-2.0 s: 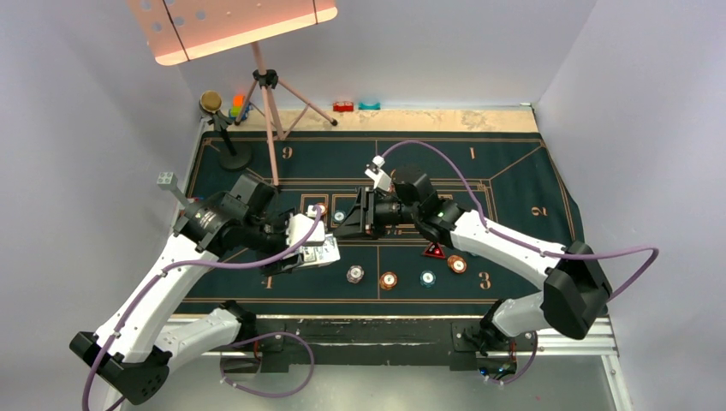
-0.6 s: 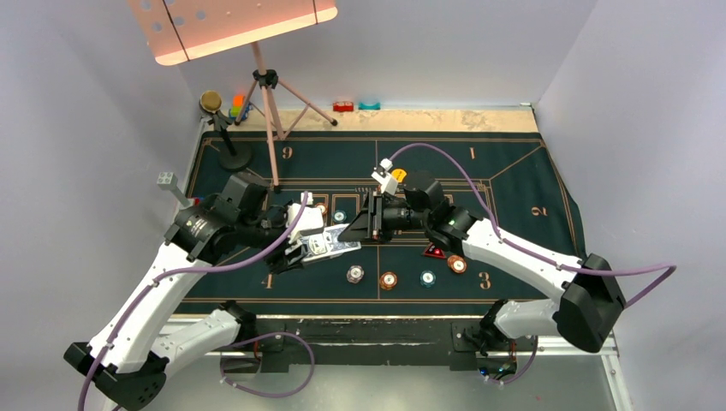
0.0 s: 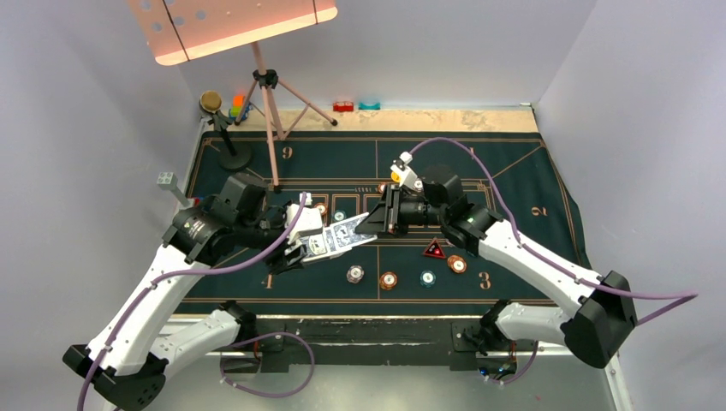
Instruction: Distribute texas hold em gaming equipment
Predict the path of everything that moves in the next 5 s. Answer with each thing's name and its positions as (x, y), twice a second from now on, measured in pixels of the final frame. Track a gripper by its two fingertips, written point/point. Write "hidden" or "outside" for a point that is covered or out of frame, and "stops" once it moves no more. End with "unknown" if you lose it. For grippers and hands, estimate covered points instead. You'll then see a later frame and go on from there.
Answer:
blue-backed playing card: (354, 232) (362, 199) (321, 197) hidden hidden hidden hidden hidden hidden hidden hidden
blue-backed playing card: (330, 241) (329, 242) (329, 245) (329, 246) (329, 246) (330, 244) (330, 243) (333, 240) (339, 237) (351, 231) (358, 217)
right gripper: (354, 229)/(356, 232) (364, 197)/(366, 199) (326, 191)/(329, 194) (293, 198)/(305, 207) (298, 207)/(313, 219) (310, 222)/(322, 229) (321, 236)/(330, 240) (332, 239)/(337, 241) (342, 231)/(344, 233) (354, 221)/(356, 224) (364, 208)/(366, 210)

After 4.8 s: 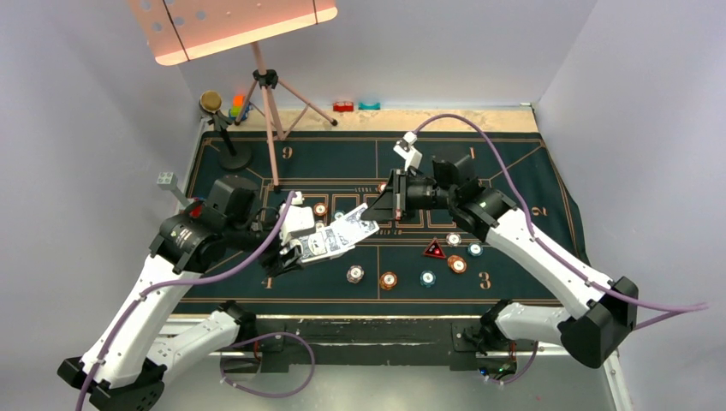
blue-backed playing card: (354, 226) (366, 197) (369, 164) stops
right gripper: (360, 217)/(362, 219) (373, 188)/(375, 190) (374, 155)/(377, 157) (372, 157)/(376, 161) (373, 149)/(388, 157) (355, 160)/(366, 167) (333, 224)/(343, 228) (330, 237)/(336, 240) (338, 235)/(341, 236) (349, 227)/(351, 229) (335, 234)/(343, 236)

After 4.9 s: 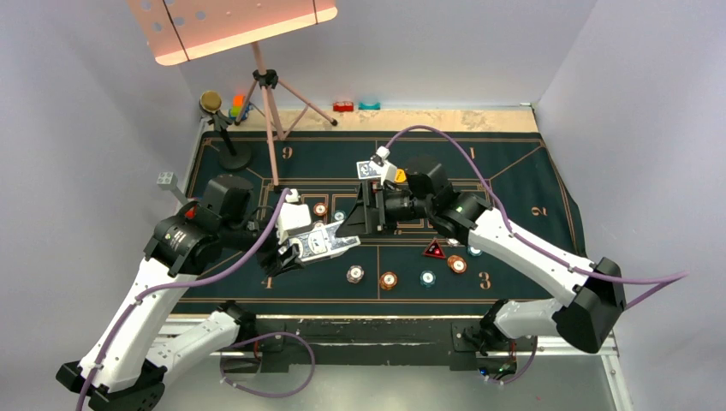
blue-backed playing card: (337, 237) (340, 237) (349, 233) (370, 239) (391, 246) (401, 245) (405, 252) stops
blue-backed playing card: hidden hidden (328, 241) (327, 241) (327, 241) (327, 241) (327, 241) (328, 241) (328, 242) (331, 241) (344, 236)
right gripper: (335, 234)/(343, 236) (341, 236)/(344, 238) (354, 228)/(356, 231) (375, 234)/(377, 236) (396, 239)/(399, 242) (408, 241)/(410, 243) (408, 218)/(424, 229) (353, 222)/(362, 227) (324, 242)/(331, 244) (327, 239)/(333, 241) (342, 233)/(346, 235)

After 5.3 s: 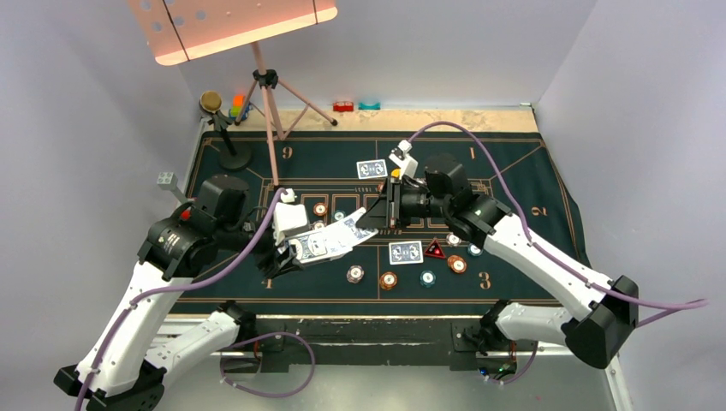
blue-backed playing card: (353, 230) (371, 201) hidden hidden hidden hidden hidden hidden hidden hidden hidden
blue-backed playing card: (329, 242) (329, 242) (329, 241) (329, 241) (329, 241) (330, 243) (331, 242) (336, 240) (346, 235) (357, 221) (369, 180)
right gripper: (355, 225)/(357, 227) (379, 189)/(381, 191) (339, 193)/(348, 200) (298, 197)/(314, 209) (303, 206)/(317, 217) (322, 217)/(332, 225) (328, 233)/(335, 236) (333, 239)/(338, 241) (346, 231)/(349, 234) (359, 217)/(361, 219) (371, 174)/(373, 177)

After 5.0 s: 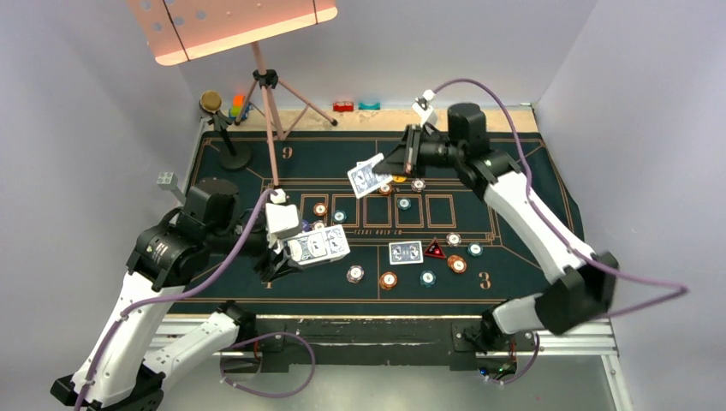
blue-backed playing card: (370, 176) (366, 155) (369, 166) stops
blue-backed playing card: (327, 242) (327, 242) (327, 242) (328, 240) (330, 239) (333, 240) (337, 240) (339, 239) stops
right gripper: (372, 170)/(374, 173) (369, 150)/(371, 152) (369, 152)/(384, 161) (348, 192)/(359, 198) (334, 227)/(341, 230) (335, 237)/(340, 239) (340, 232)/(344, 234) (335, 234)/(339, 236) (325, 237)/(330, 239) stops

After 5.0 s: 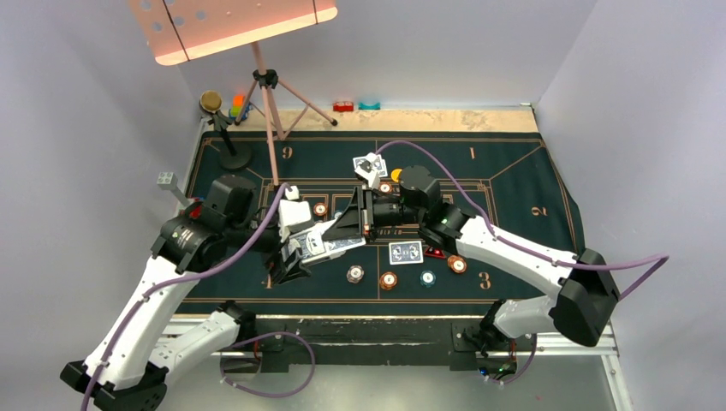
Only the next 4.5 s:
blue-backed playing card: (343, 236) (341, 237) (341, 237) (339, 237) (338, 243) (338, 241) (342, 237) (349, 232) (356, 228) (365, 223)
right gripper: (321, 238)/(326, 241) (321, 241)/(326, 242) (320, 241)/(325, 242) (320, 241)/(324, 242) (323, 240)/(333, 243) (332, 240)/(338, 243) (339, 238)/(342, 241) (351, 232)/(353, 234) (358, 229)/(360, 232) (368, 224)/(370, 226)

